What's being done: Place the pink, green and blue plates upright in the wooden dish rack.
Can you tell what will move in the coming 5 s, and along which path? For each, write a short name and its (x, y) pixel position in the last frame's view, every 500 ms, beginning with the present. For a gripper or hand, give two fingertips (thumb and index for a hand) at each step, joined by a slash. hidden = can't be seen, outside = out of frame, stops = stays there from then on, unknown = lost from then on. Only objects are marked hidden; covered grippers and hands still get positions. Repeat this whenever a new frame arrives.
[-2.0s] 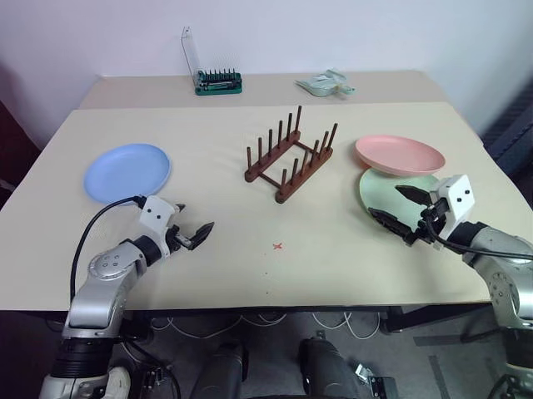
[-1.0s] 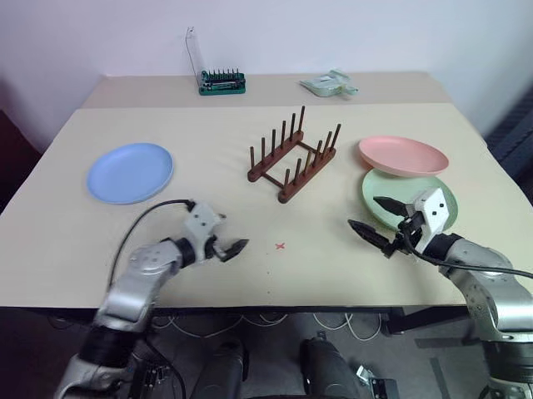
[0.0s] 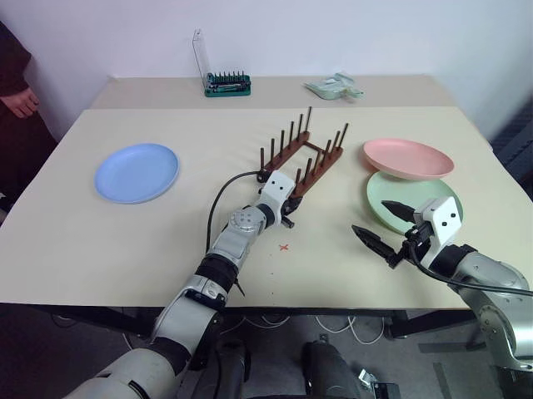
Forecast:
wooden dish rack: (301, 160) (283, 195) (310, 205) (308, 199) (309, 199) (311, 194) (311, 180) stops
pink plate: (410, 159) (400, 155) (410, 159) (400, 155) (401, 156) (404, 157) (401, 158) (397, 156) (397, 156) (403, 149) (411, 140)
blue plate: (137, 173) (127, 176) (136, 173) (127, 176) (128, 176) (132, 175) (132, 175) (127, 177) stops
left gripper: (301, 196)/(289, 188) (256, 237)/(247, 224) (272, 242)/(265, 226) (269, 240)/(262, 210) (251, 247)/(247, 236) (275, 236)/(269, 227) (272, 216)/(266, 209) (271, 216)/(264, 209) (291, 249)/(286, 237) stops
right gripper: (351, 225)/(381, 201) (354, 230)/(384, 206) (351, 233)/(378, 205) (352, 237)/(381, 213) (349, 234)/(359, 224) (340, 229)/(347, 222) (341, 215)/(348, 209) (332, 224)/(339, 215) (386, 190)/(410, 155) (392, 181)/(406, 157) (401, 169)/(407, 159)
human hand: (37, 101)/(37, 110) outside (8, 116)/(5, 123) outside outside outside outside outside outside outside outside

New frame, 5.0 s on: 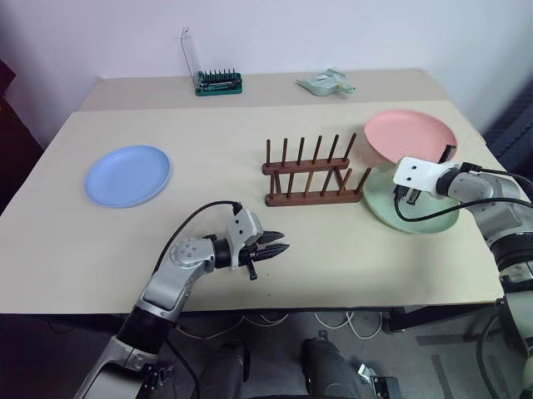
pink plate: (411, 140) (396, 126) (382, 113) (375, 116) (370, 136) (359, 146) stops
green plate: (411, 198) (411, 198) (411, 198) (411, 198) (414, 199) (409, 197) (416, 197) (418, 164) (361, 21) (326, 85) (324, 113)
left gripper: (290, 245)/(285, 235) (289, 238)/(284, 228) (288, 230)/(283, 220) (289, 227)/(283, 216) (291, 226)/(286, 216) (297, 229)/(291, 218) (304, 232)/(299, 221) stops
right gripper: (401, 169)/(407, 159) (392, 141)/(398, 135) (383, 114)/(388, 111) (387, 106)/(396, 103) (429, 106)/(455, 98) (428, 180)/(459, 160) (382, 228)/(403, 206) (394, 188)/(405, 179) (347, 60)/(374, 54) (323, 91)/(349, 89) (319, 114)/(342, 111)
human hand: outside outside (17, 130)/(13, 140) (25, 129)/(23, 138) (31, 120)/(29, 130) (27, 120)/(25, 131) (32, 117)/(29, 127) (33, 117)/(31, 127) (32, 117)/(31, 127) (28, 115)/(18, 134) (23, 115)/(13, 136)

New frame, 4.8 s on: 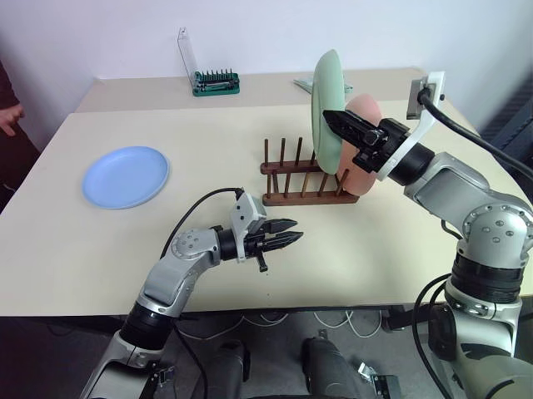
green plate: (328, 111) (317, 116) (319, 125) (320, 135) (321, 141) (324, 142) (321, 142) stops
blue plate: (126, 177) (126, 177) (126, 177) (126, 177) (126, 177) (130, 174) (154, 134) (178, 95) (235, 69) (256, 64) (247, 44)
left gripper: (303, 234)/(298, 223) (304, 233)/(298, 222) (303, 232)/(298, 221) (302, 231)/(297, 221) (248, 200)/(232, 195) (119, 150)/(87, 156) (127, 126)/(107, 131) (134, 101)/(127, 106) (184, 70)/(175, 75) (202, 63)/(194, 69) (208, 118)/(193, 117)
right gripper: (323, 112)/(346, 110) (314, 116)/(336, 113) (317, 119)/(343, 111) (321, 122)/(351, 110) (311, 134)/(339, 109) (278, 155)/(297, 112) (278, 155)/(295, 111) (278, 155)/(293, 109) (264, 153)/(269, 109) (258, 141)/(255, 122) (241, 104)/(248, 95)

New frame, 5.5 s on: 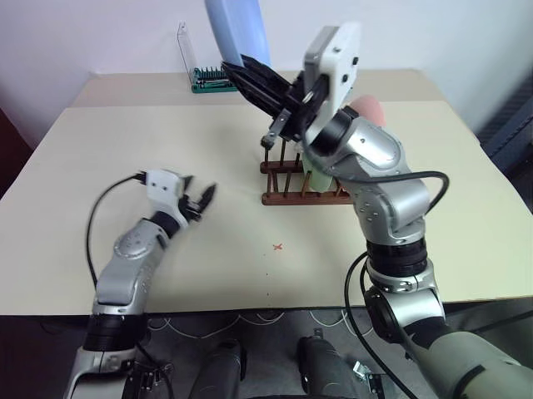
pink plate: (361, 145) (351, 143) (349, 143) (352, 143) (363, 145) (376, 147) (377, 147) (377, 148) (379, 148) (374, 148) (365, 147)
green plate: (319, 141) (311, 139) (310, 139) (320, 142) (332, 148) (337, 152) (335, 151) (325, 148) (321, 146) stops
blue plate: (236, 18) (260, 101) (267, 127) (269, 141) (274, 146) (280, 146) stops
left gripper: (216, 184)/(192, 175) (254, 210)/(236, 195) (261, 217)/(243, 201) (264, 216)/(245, 200) (268, 217)/(249, 199) (281, 224)/(264, 204) (297, 232)/(281, 209) (297, 229)/(281, 208) (296, 231)/(280, 209) (294, 234)/(278, 212) (291, 231)/(274, 210)
right gripper: (222, 63)/(242, 55) (251, 107)/(270, 103) (259, 117)/(276, 116) (256, 124)/(270, 122) (283, 112)/(299, 104) (345, 126)/(361, 113) (363, 178)/(369, 174) (344, 169)/(348, 164) (400, 145)/(404, 140) (413, 146)/(418, 141) (394, 159)/(398, 154)

